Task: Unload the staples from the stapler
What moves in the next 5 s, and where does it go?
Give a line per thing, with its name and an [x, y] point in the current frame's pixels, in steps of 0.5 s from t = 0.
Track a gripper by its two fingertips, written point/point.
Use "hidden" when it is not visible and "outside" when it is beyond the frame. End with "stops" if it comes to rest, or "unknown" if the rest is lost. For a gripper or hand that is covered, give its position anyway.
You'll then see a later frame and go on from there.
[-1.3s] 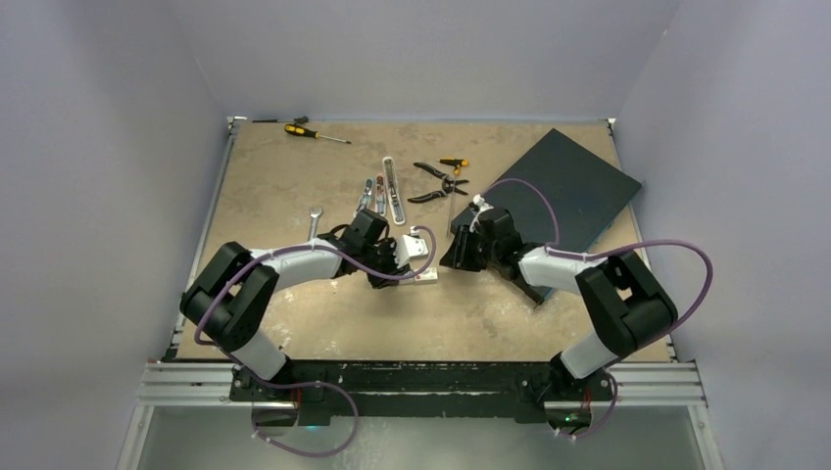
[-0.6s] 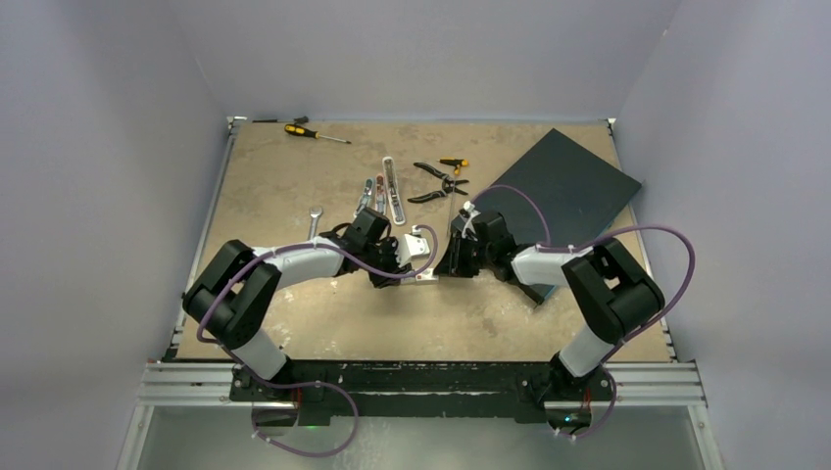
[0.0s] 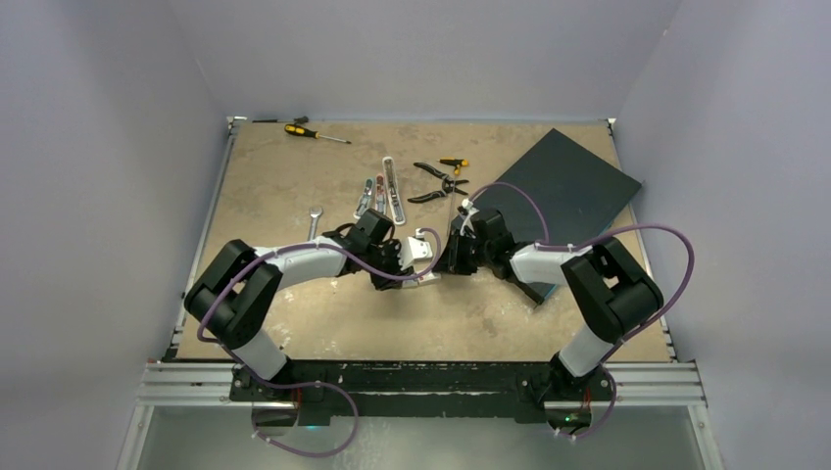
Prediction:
left gripper: [404, 286]/[403, 277] [404, 286]/[403, 277] [405, 285]/[403, 276] [405, 284]/[404, 275] [407, 282]/[406, 273] [410, 286]/[412, 276] [412, 291]/[418, 279] [414, 296]/[423, 282] [395, 276]/[405, 250] [383, 271]/[388, 253] [386, 280]/[386, 274]

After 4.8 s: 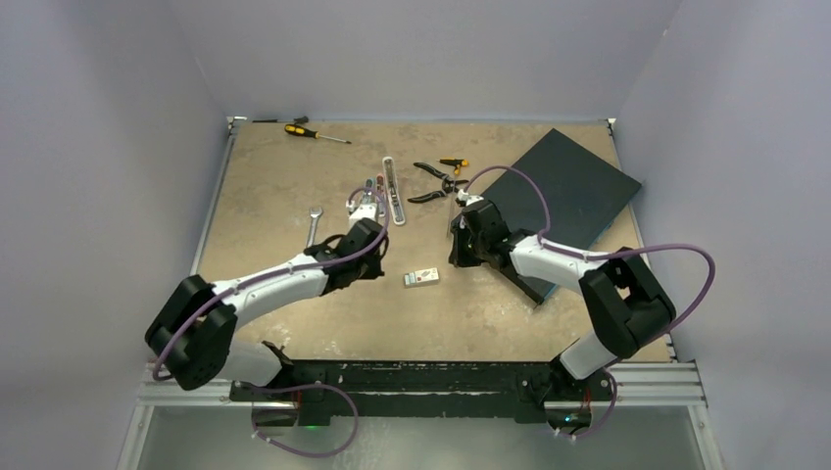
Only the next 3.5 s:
left gripper: [380, 275]/[380, 269] [393, 286]/[393, 280] [404, 284]/[404, 279] [411, 284]/[411, 279] [410, 287]/[410, 282] [374, 270]/[362, 241] [349, 267]/[331, 232] [338, 271]/[318, 239]
right gripper: [451, 262]/[453, 258] [440, 275]/[439, 270] [439, 275]/[438, 270] [435, 278]/[434, 273] [434, 282]/[432, 276] [448, 266]/[451, 235] [473, 265]/[471, 227] [495, 270]/[484, 235]

